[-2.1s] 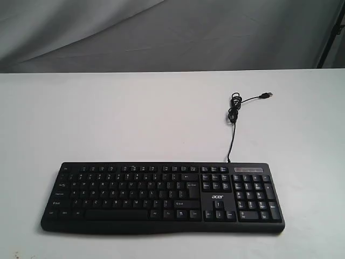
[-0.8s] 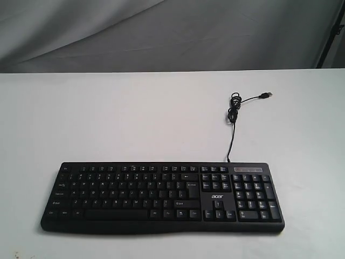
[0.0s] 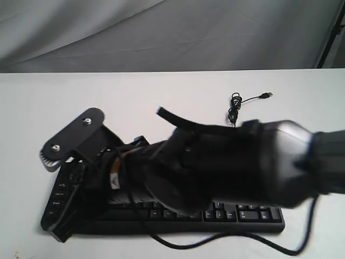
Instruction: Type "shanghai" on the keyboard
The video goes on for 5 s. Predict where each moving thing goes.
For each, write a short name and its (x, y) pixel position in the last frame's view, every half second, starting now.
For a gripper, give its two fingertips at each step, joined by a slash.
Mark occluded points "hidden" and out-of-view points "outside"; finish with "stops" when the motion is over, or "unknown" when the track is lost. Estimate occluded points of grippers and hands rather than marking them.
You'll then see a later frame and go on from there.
robot's right gripper: (81, 188)/(81, 188) (71, 187)/(71, 187) (75, 189)/(75, 189) (75, 189)/(75, 189) (76, 192)/(76, 192) (75, 191)/(75, 191) (76, 192)/(76, 192) (95, 182)/(95, 182) (120, 186)/(120, 186) (117, 192)/(117, 192) (118, 189)/(118, 189)

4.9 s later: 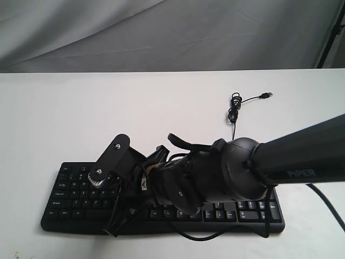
robot's right gripper: (118, 190)/(118, 190) (119, 191)/(119, 191) (91, 180)/(91, 180) (70, 190)/(70, 190) (69, 190)/(69, 190) (70, 190)/(70, 190) (70, 191)/(70, 191) (122, 195)/(122, 195) (125, 196)/(125, 196) (123, 200)/(123, 200) (103, 188)/(103, 188)

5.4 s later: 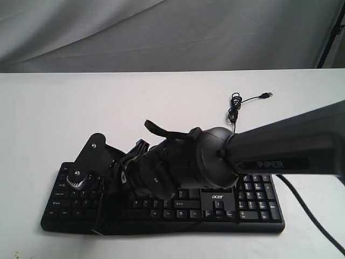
robot's right gripper: (105, 190)/(105, 190) (108, 192)/(108, 192) (108, 188)/(108, 188) (121, 188)/(121, 188) (120, 188)/(120, 188) (119, 189)/(119, 189) (119, 190)/(119, 190) (119, 189)/(119, 189) (67, 184)/(67, 184) (67, 191)/(67, 191) (67, 191)/(67, 191)

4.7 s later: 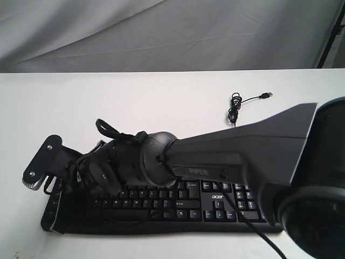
robot's right gripper: (68, 192)/(68, 192) (76, 185)/(76, 185) (132, 182)/(132, 182) (137, 177)/(137, 177) (137, 179)/(137, 179) (151, 173)/(151, 173) (220, 223)/(220, 223) (271, 225)/(271, 225) outside outside outside

